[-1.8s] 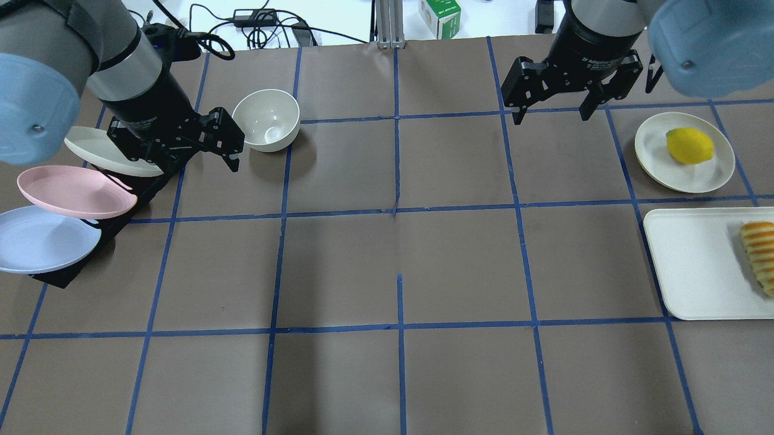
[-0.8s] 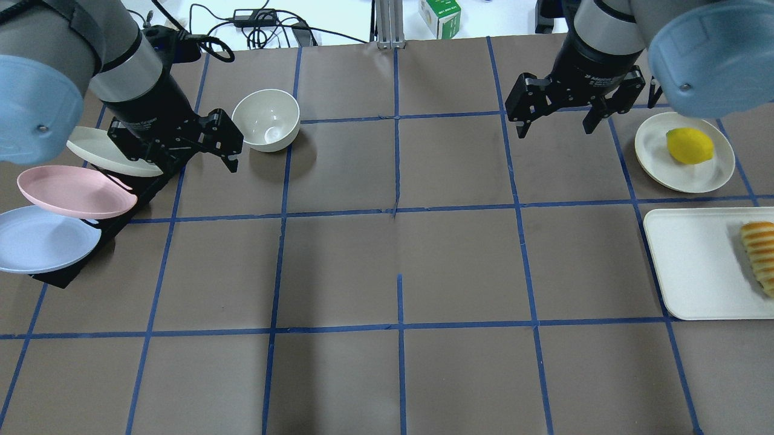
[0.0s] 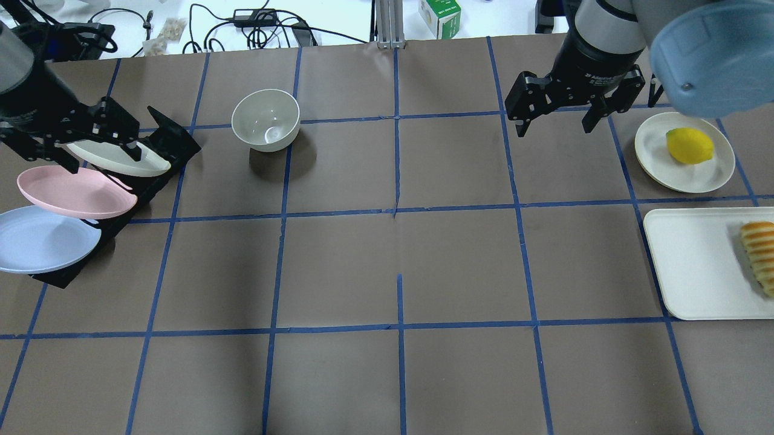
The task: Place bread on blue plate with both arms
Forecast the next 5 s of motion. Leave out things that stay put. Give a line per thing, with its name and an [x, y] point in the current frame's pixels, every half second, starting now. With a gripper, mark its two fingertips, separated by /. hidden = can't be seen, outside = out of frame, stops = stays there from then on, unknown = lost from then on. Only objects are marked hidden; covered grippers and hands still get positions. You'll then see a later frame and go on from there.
blue plate: [41, 239] [41, 239] [41, 239] [41, 239] [41, 239] [41, 239] [41, 241] [39, 244] [35, 247] [24, 245] [14, 241]
robot's left gripper: [80, 170]/[138, 158] outside/[43, 178] outside outside outside outside outside/[3, 234] outside/[1, 241] outside outside outside

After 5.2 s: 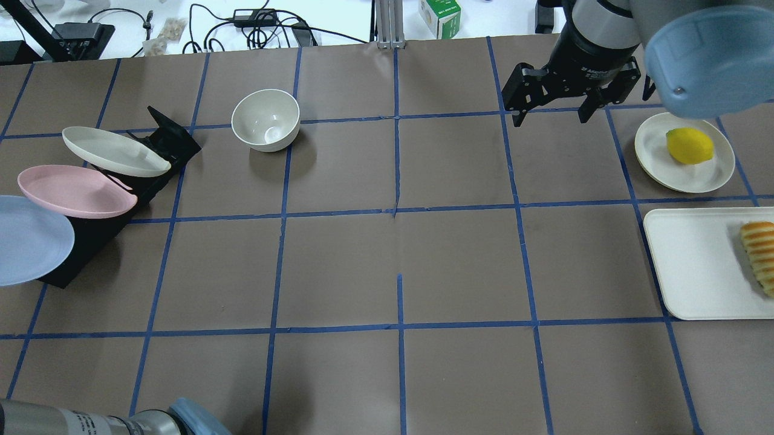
blue plate: [11, 240] [34, 226] [128, 185] [227, 158] [304, 156] [363, 159] [388, 173] [396, 181] stops
ridged golden bread: [763, 257] [763, 257] [763, 257] [763, 257] [763, 257] [763, 257] [763, 257] [764, 257] [764, 257] [768, 235] [719, 195]
robot's left gripper: outside outside [71, 184]/[71, 184] [187, 159]/[187, 159] [271, 163]/[271, 163] [322, 166]/[322, 166] [351, 182]/[351, 182] [355, 190]/[359, 188] [331, 194]/[366, 171] [268, 178]/[312, 163] [161, 148]/[216, 143]
robot's right gripper: [517, 121]/[578, 118] [521, 120]/[582, 116] [586, 128]/[646, 126] [706, 183]/[760, 181] [771, 225]/outside [761, 238]/outside [744, 251]/outside [746, 257]/outside [754, 257]/outside [770, 238]/outside [716, 191]/[723, 190]

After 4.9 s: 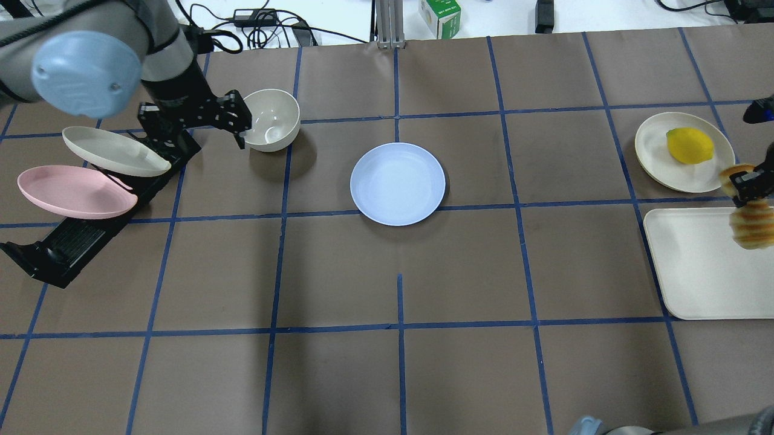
ridged golden bread: [750, 208] [625, 155] [517, 153] [410, 159] [381, 173] [393, 192] [408, 185] stops
robot's left gripper: [188, 154]/[240, 147] [92, 145]/[153, 142] [46, 165]/[114, 156] [67, 169]/[131, 152] [112, 162]/[175, 152] [128, 159]/[191, 152] [136, 161]/[199, 155] [168, 163]/[228, 161] [158, 169]/[218, 171] stops
robot's right gripper: [739, 203]/[746, 202] [621, 151]/[628, 150] [471, 115]/[477, 114] [376, 141]/[382, 141] [378, 160]/[384, 160] [388, 179]/[398, 178] [382, 176]/[420, 172] [397, 139]/[442, 135] [444, 142]/[498, 137] [505, 191]/[565, 184] [517, 155]/[581, 148]

